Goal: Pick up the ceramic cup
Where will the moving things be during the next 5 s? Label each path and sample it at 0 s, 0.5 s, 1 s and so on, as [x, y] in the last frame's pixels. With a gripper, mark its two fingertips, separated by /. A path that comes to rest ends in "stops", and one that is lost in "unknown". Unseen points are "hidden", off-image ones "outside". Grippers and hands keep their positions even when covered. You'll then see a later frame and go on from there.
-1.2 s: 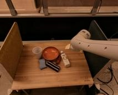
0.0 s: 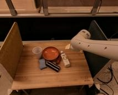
robot's right gripper: [67, 49]/[80, 51] [67, 49]/[80, 51] [67, 49]/[80, 51] [62, 48]/[75, 48] [55, 46]/[67, 44] [55, 46]/[66, 43] [45, 48]/[55, 44] [37, 50]/[47, 45] [35, 50]/[44, 45] [36, 52]/[45, 48] [37, 52]/[42, 50]

